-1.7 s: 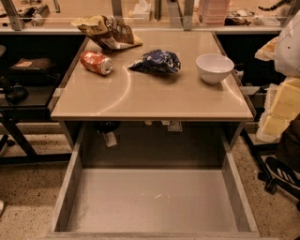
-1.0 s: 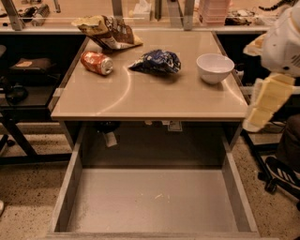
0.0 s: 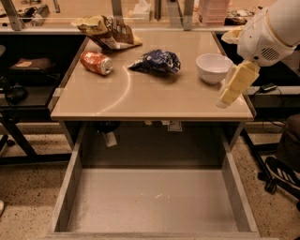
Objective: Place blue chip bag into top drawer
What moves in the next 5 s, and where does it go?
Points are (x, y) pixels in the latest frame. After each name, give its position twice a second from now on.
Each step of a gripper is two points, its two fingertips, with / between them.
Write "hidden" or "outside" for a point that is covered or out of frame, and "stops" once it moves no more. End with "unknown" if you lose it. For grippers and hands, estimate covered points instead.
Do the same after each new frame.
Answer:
gripper with yellow fingers: (220, 105)/(222, 38) (194, 93)/(201, 31) (176, 86)/(188, 29) (163, 83)/(178, 31) (157, 85)/(172, 37) (153, 86)/(168, 40) (153, 80)/(164, 45) (153, 71)/(158, 54) (154, 66)/(157, 57) (155, 65)/(158, 58) (160, 60)/(162, 53)

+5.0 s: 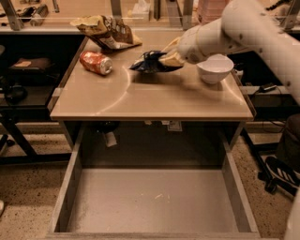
blue chip bag: (157, 62) (176, 65) (200, 82) (221, 108) (229, 136) (212, 157) (196, 177) (174, 188) (159, 178) (157, 172) (156, 170)
gripper with yellow fingers: (160, 60)/(162, 53) (181, 59)/(184, 51) (207, 75)/(209, 66) (230, 100)/(231, 90) (242, 127)/(245, 117) (224, 149)/(227, 139) (206, 170)/(208, 160) (184, 183)/(186, 174) (167, 174)/(170, 165) (168, 174)/(168, 167) (168, 174)/(167, 167)

